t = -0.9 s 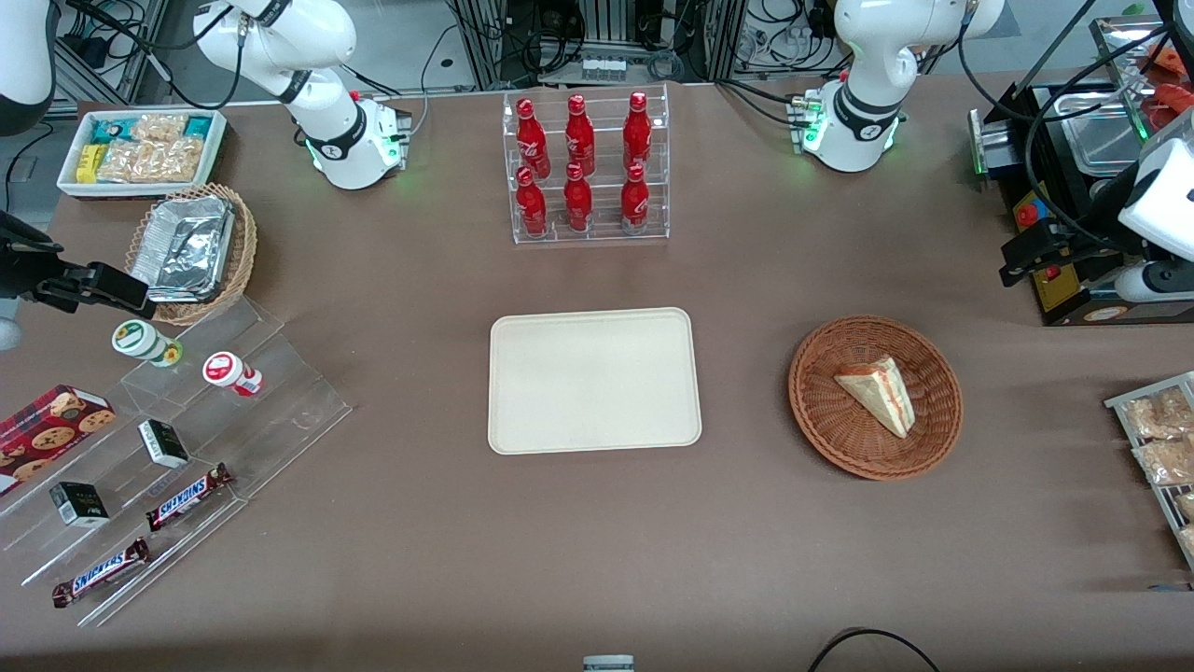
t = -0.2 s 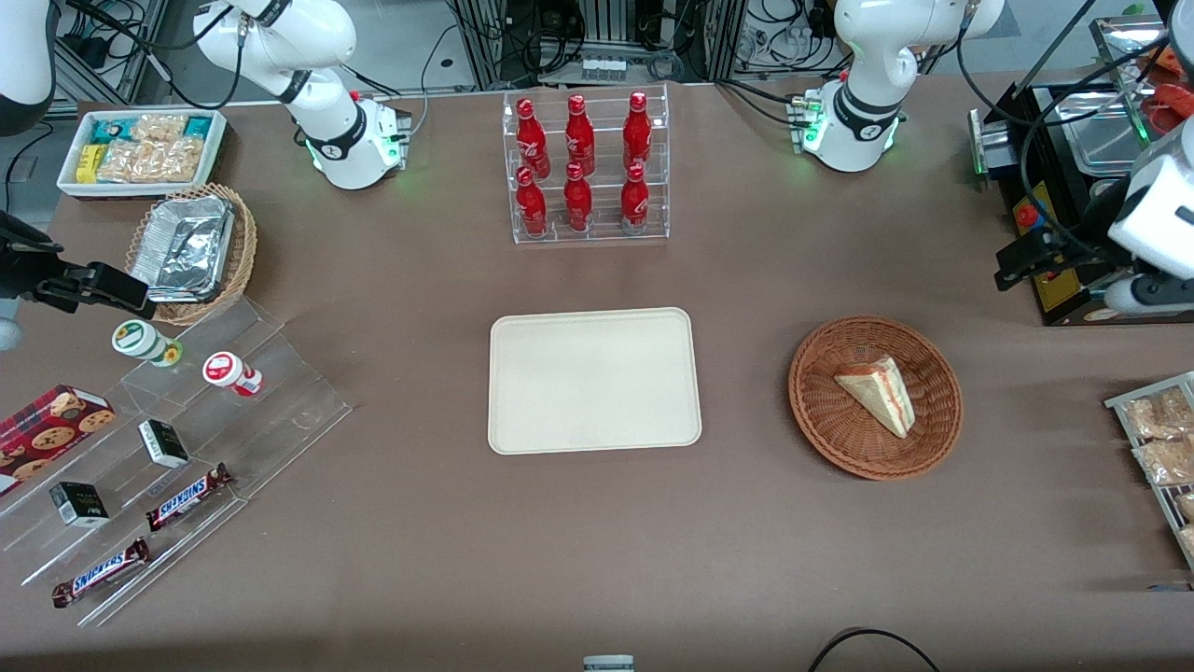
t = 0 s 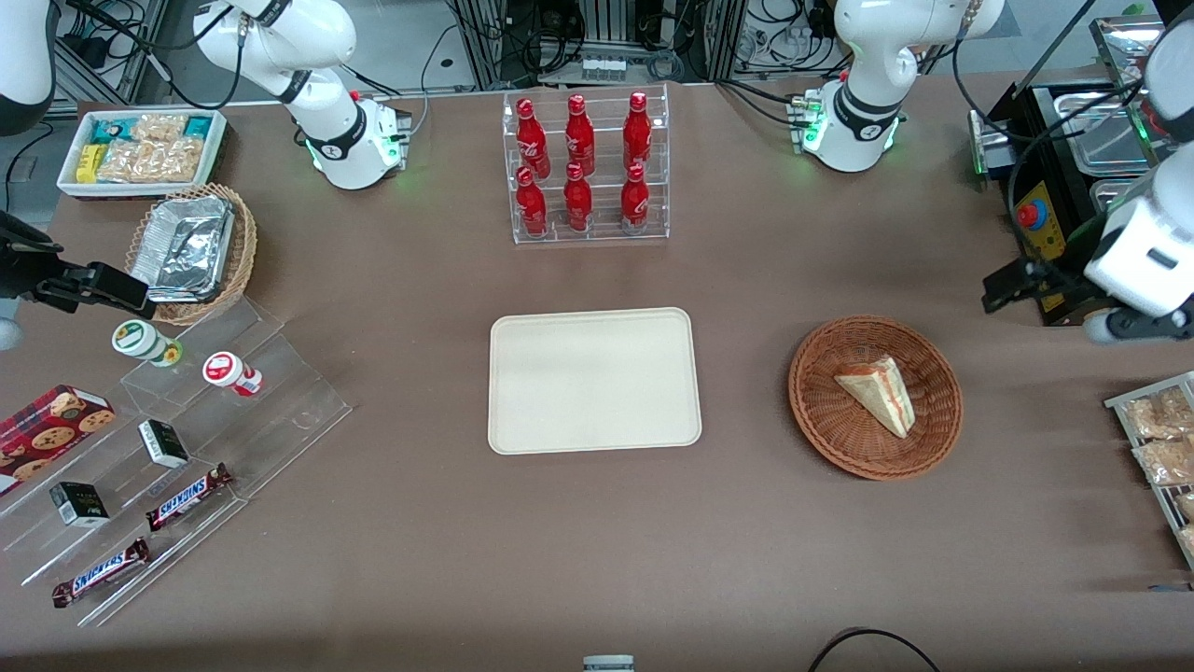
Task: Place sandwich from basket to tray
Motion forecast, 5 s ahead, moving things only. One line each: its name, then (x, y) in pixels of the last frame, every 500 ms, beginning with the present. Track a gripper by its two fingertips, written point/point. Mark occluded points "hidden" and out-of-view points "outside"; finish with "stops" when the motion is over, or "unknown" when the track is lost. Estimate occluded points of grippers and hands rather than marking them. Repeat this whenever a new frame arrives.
triangular sandwich: (881, 394) (881, 394) (881, 394) (881, 394) (881, 394) (880, 394) (880, 397) (890, 396) (798, 399) (670, 391) (625, 389)
gripper: (989, 305)/(1062, 299) (935, 347)/(998, 334) (897, 374)/(947, 351) (884, 383)/(926, 356) (869, 394)/(909, 369) (859, 398)/(896, 374) (869, 391)/(884, 382) (891, 385)/(900, 380) (794, 382)/(803, 379) (662, 367)/(672, 367) (615, 367)/(624, 367)

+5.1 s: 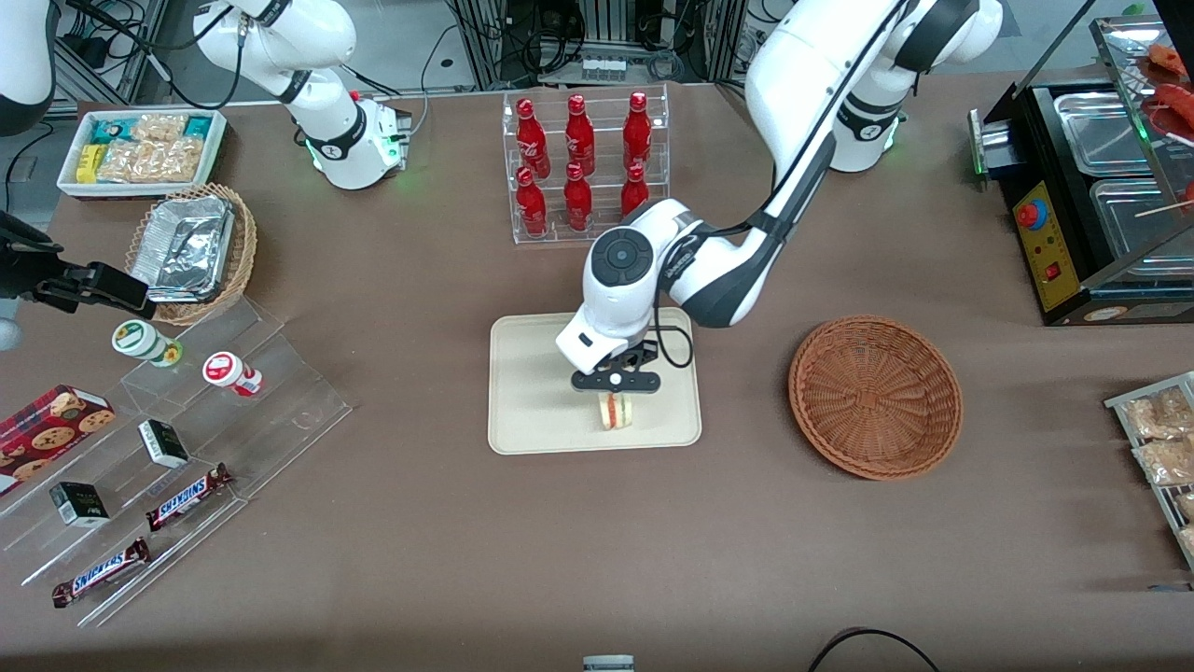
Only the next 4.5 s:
triangular sandwich: (614, 388) (596, 386) (584, 385) stops
gripper: (608, 369)/(617, 370) (593, 375)/(601, 376) (581, 368)/(590, 369) (564, 371)/(605, 374) (580, 381)/(636, 377) (682, 404)/(743, 388) (817, 385)/(885, 367) (952, 331)/(1027, 322) (976, 283)/(1052, 280) (1000, 270)/(1078, 268)

